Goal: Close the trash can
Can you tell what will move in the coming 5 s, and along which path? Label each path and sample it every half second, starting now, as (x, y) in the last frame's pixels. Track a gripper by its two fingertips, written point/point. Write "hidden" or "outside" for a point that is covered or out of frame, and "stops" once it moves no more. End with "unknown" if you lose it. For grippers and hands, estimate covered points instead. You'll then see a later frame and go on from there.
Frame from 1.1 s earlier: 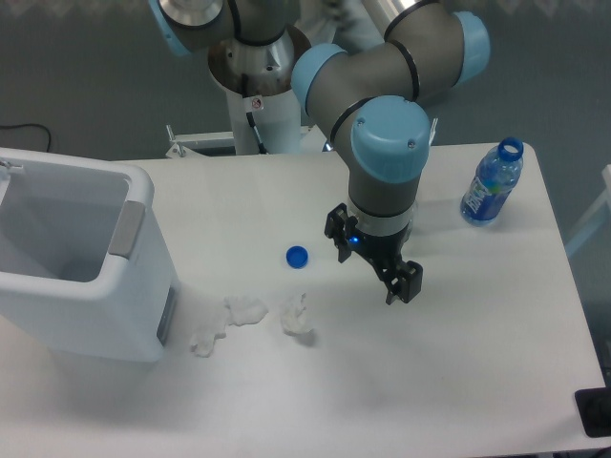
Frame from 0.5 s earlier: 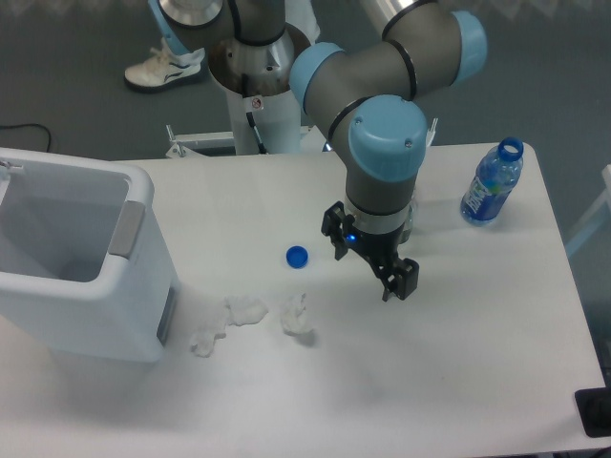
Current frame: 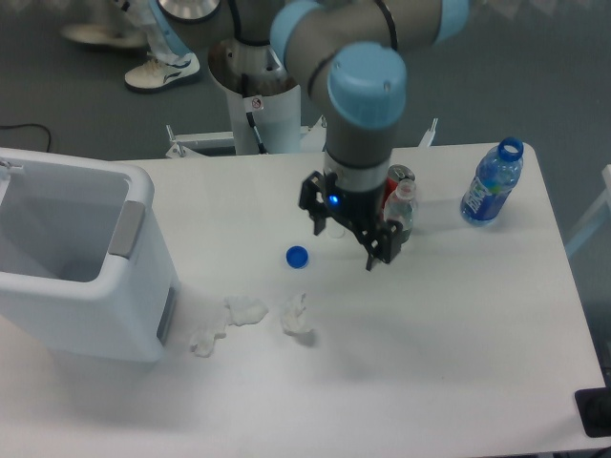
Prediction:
gripper: (371, 263)/(324, 229) (269, 219)/(244, 209) (115, 191)/(115, 191) outside outside outside outside outside outside outside (1, 157)/(1, 157)

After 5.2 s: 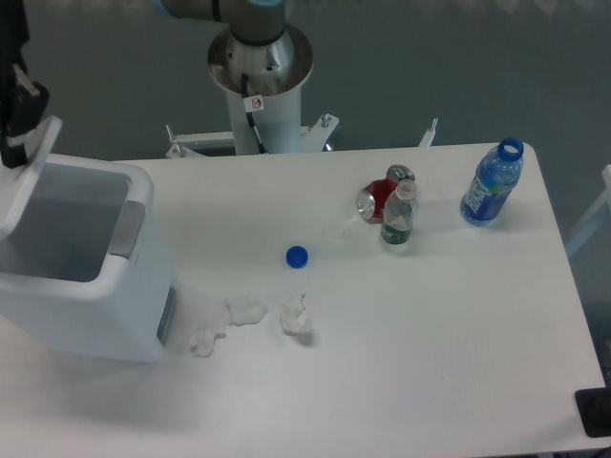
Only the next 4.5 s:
white trash can lid: (11, 179) (23, 193) (34, 206) (43, 214) (46, 217) stops
gripper: (13, 166)/(13, 166) (52, 186)/(52, 186) (78, 214)/(78, 214) (98, 223)/(98, 223) (100, 228)/(100, 228) (100, 230)/(100, 230) (101, 230)/(101, 230) (102, 231)/(102, 231) (113, 234)/(92, 226) (250, 250)/(181, 239)

